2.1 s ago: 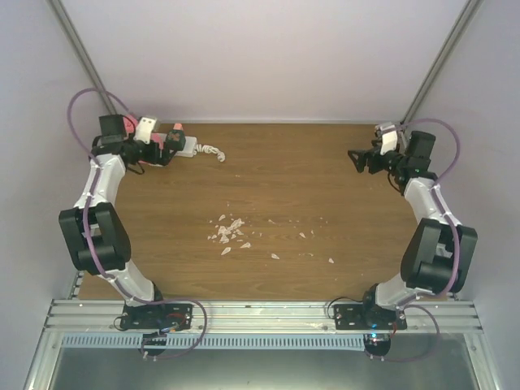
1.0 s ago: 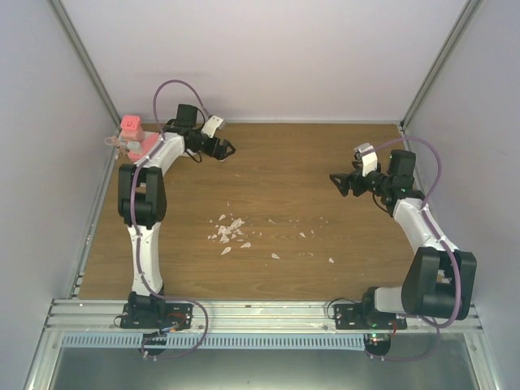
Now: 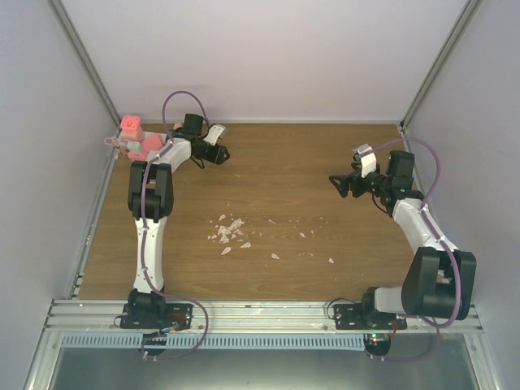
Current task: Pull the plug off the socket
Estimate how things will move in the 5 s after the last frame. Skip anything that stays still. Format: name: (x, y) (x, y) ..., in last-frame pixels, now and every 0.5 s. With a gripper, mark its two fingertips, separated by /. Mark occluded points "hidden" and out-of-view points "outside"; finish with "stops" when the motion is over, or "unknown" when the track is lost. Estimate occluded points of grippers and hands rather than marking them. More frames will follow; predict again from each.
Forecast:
white power strip: (160, 144) (171, 151) (200, 164) (227, 176) (227, 176) (227, 176) (227, 176) (227, 176) (240, 187) (258, 201) (273, 215)
flat pink square plug: (130, 123) (147, 122) (183, 131) (209, 145) (209, 145) hidden (208, 145) (207, 146) (219, 158) (235, 175) (250, 192)
light pink cube socket: (132, 133) (148, 133) (181, 143) (206, 156) (206, 156) hidden (206, 156) (205, 157) (217, 170) (233, 186) (248, 204)
pink triangular socket: (147, 149) (158, 152) (188, 163) (212, 178) (213, 178) (213, 178) (213, 178) (213, 178) (227, 191) (247, 208) (268, 225)
white square plug: hidden (162, 164) (187, 176) (212, 192) (213, 193) (213, 193) (213, 193) (214, 194) (232, 206) (257, 222) (282, 238)
small white charger with cable: (134, 146) (144, 146) (173, 156) (198, 171) hidden hidden (199, 172) (200, 173) (214, 185) (235, 203) (256, 221)
dark green cube socket: (175, 140) (186, 146) (214, 164) (241, 180) hidden (241, 183) (241, 182) (241, 181) (258, 191) (280, 204) (300, 215)
robot's left gripper: (220, 153)/(231, 157) (227, 168)/(235, 173) (253, 200)/(259, 208) (280, 213)/(288, 234) (254, 167)/(267, 191) (200, 154)/(223, 165) (179, 153)/(204, 158) (179, 152)/(204, 157) (190, 156)/(211, 168) (205, 164)/(220, 181) (226, 175)/(233, 194)
robot's right gripper: (330, 178)/(351, 165) (330, 178)/(351, 165) (330, 177)/(351, 164) (329, 179)/(350, 166) (299, 182)/(317, 165) (259, 204)/(272, 182) (248, 203)/(262, 182) (246, 200)/(258, 181) (262, 209)/(272, 189) (289, 223)/(295, 202) (310, 234)/(312, 212)

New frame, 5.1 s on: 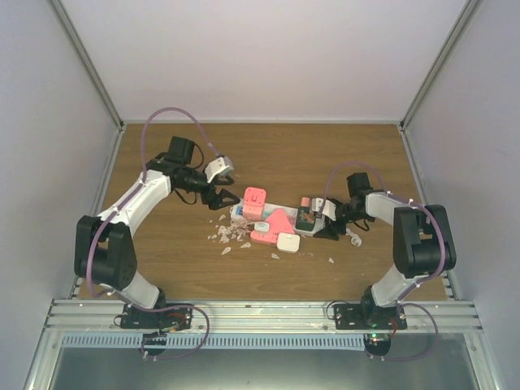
robot's left gripper: (233, 183)/(239, 201) (247, 179)/(252, 195) (253, 191)/(255, 200) (255, 194)/(256, 201) (255, 193)/(255, 200) (253, 194)/(253, 202) (256, 199)/(256, 206) (257, 199)/(256, 203) (256, 198)/(256, 202) (256, 194)/(256, 198) (251, 186)/(251, 190)
robot's right gripper: (314, 236)/(315, 213) (317, 239)/(317, 213) (318, 231)/(322, 204) (309, 205)/(316, 178) (282, 203)/(285, 180) (268, 204)/(270, 184) (258, 211)/(260, 196) stops

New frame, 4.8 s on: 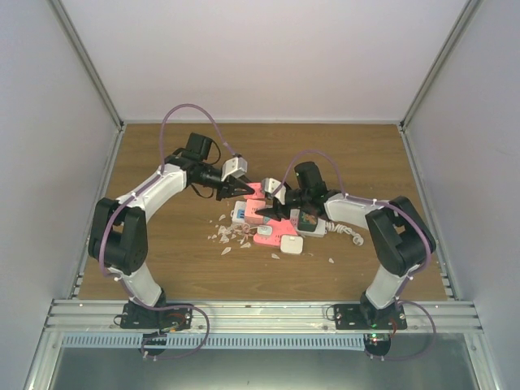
robot's left gripper: (254, 187)/(254, 191) (250, 186)/(249, 190) (253, 186)/(252, 191) (249, 181)/(249, 190) (248, 183)/(248, 187) (243, 183)/(242, 186) (246, 177)/(246, 179) (248, 183)/(248, 185) (251, 188)/(251, 191) (252, 189)/(252, 192) (247, 184)/(247, 186)
robot's right gripper: (257, 213)/(259, 194) (260, 202)/(262, 184) (260, 196)/(260, 192) (262, 196)/(262, 192) (264, 204)/(266, 181) (263, 191)/(269, 165) (256, 195)/(259, 166) (256, 189)/(260, 165) (258, 192)/(261, 165) (256, 197)/(259, 169) (255, 180)/(260, 152)

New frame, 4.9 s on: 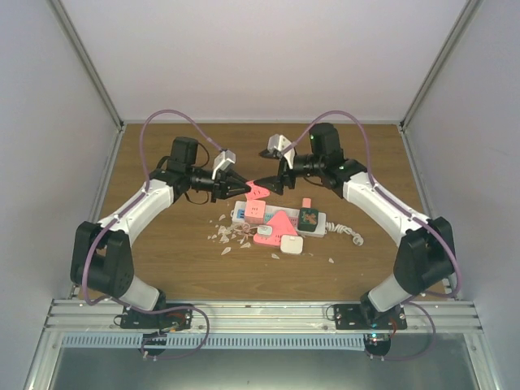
flat pink square plug: (257, 190) (219, 161) (197, 145) hidden hidden hidden hidden (173, 161) stops
robot's left gripper: (249, 185)/(249, 188) (214, 160)/(216, 162) (181, 143)/(184, 146) (171, 154)/(173, 157) (173, 156)/(181, 168) (187, 149)/(199, 167) (237, 174)/(239, 198) (251, 189)/(248, 214) (258, 199)/(254, 219) (258, 201)/(255, 217) (259, 194)/(256, 211)
robot's right gripper: (255, 183)/(260, 155) (261, 191)/(267, 161) (265, 203)/(271, 175) (266, 208)/(271, 180) (267, 209)/(271, 182) (270, 218)/(274, 191) (272, 220)/(275, 197) (276, 218)/(279, 203) (277, 218)/(278, 209) (276, 216)/(277, 209) (274, 215)/(275, 207)

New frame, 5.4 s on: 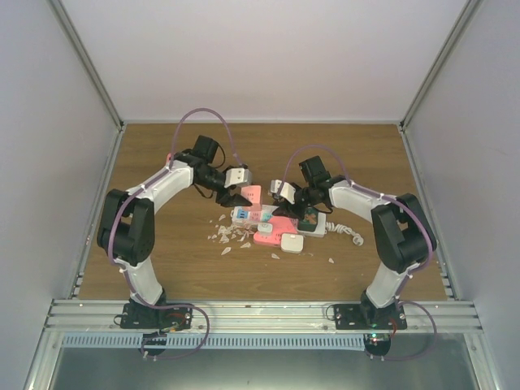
light pink cube socket: (251, 197) (234, 184) (211, 171) (184, 155) hidden hidden hidden (145, 156) stops
robot's left gripper: (252, 187)/(250, 204) (234, 173)/(235, 190) (209, 160)/(212, 178) (184, 143)/(187, 161) (155, 149)/(155, 166) (149, 149)/(145, 164) (149, 146)/(143, 164) (151, 130)/(147, 156) (161, 107)/(170, 136) (218, 139)/(223, 167) (250, 189)/(247, 215)
robot's right gripper: (274, 214)/(275, 205) (276, 215)/(278, 203) (273, 209)/(277, 188) (276, 198)/(282, 173) (283, 190)/(292, 164) (288, 183)/(299, 155) (289, 185)/(300, 158) (291, 188)/(300, 161) (295, 198)/(303, 170) (306, 214)/(313, 188) (291, 212)/(293, 198)

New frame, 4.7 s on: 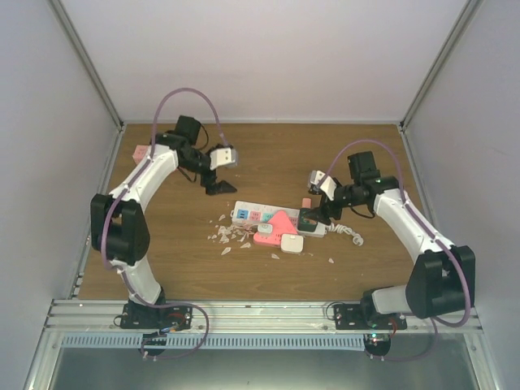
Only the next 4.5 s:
small white charger with cable: (265, 228) (265, 228) (265, 228) (265, 228) (265, 228) (265, 228) (265, 227) (264, 228) (265, 224) (264, 216)
robot's left gripper: (236, 165)/(236, 191) (258, 206)/(253, 231) (267, 220)/(264, 242) (268, 225)/(267, 236) (268, 225)/(268, 234) (268, 224)/(267, 233) (268, 223)/(267, 230) (266, 225)/(265, 233) (267, 222)/(266, 230) (269, 214)/(268, 221)
robot's right gripper: (304, 216)/(309, 193) (281, 214)/(282, 205) (278, 219)/(278, 215) (280, 218)/(280, 216) (279, 217)/(279, 214) stops

